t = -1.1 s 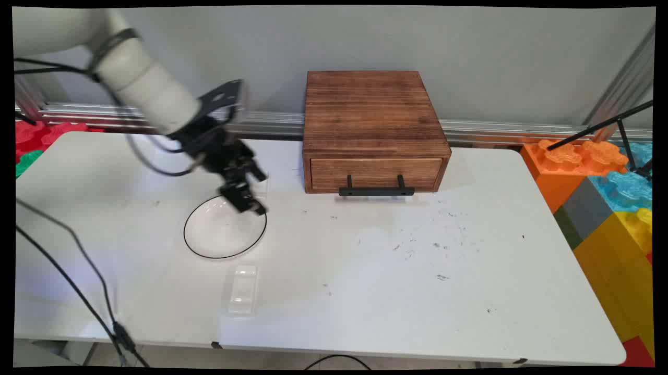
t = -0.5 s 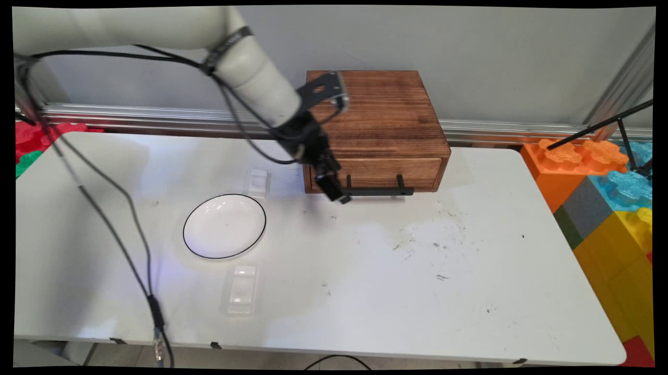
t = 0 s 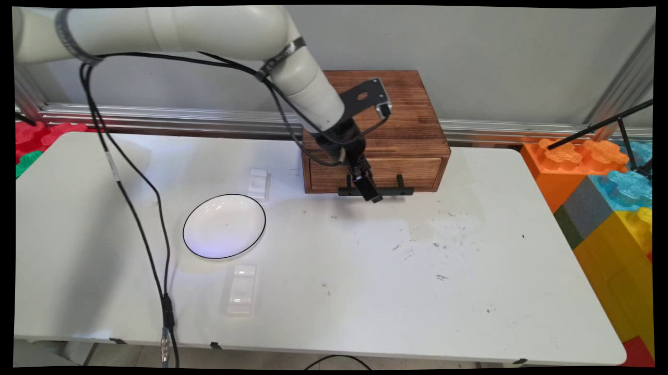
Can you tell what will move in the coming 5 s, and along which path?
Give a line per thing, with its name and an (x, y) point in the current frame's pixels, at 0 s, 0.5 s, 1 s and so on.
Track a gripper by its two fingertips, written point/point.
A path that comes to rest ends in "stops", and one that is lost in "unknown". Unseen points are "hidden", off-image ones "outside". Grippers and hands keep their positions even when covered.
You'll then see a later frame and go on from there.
wooden drawer with black handle: (376, 174) (376, 174) (376, 174) (376, 174) (376, 174) (376, 175) (377, 178) (378, 184) (379, 189) (380, 195) (382, 202)
silver fork: hidden hidden hidden hidden hidden hidden hidden hidden (376, 185) (377, 194) (380, 208)
silver knife: hidden hidden hidden hidden hidden hidden hidden hidden (373, 162) (374, 171) (375, 184)
robot gripper: (376, 199)/(366, 172) (383, 203)/(373, 175) (383, 209)/(374, 181) (378, 213)/(370, 185) (374, 217)/(368, 188) (375, 222)/(369, 193) (377, 232)/(372, 200) (380, 245)/(374, 212) (382, 259)/(376, 223) (384, 277)/(377, 239) (385, 299)/(378, 257)

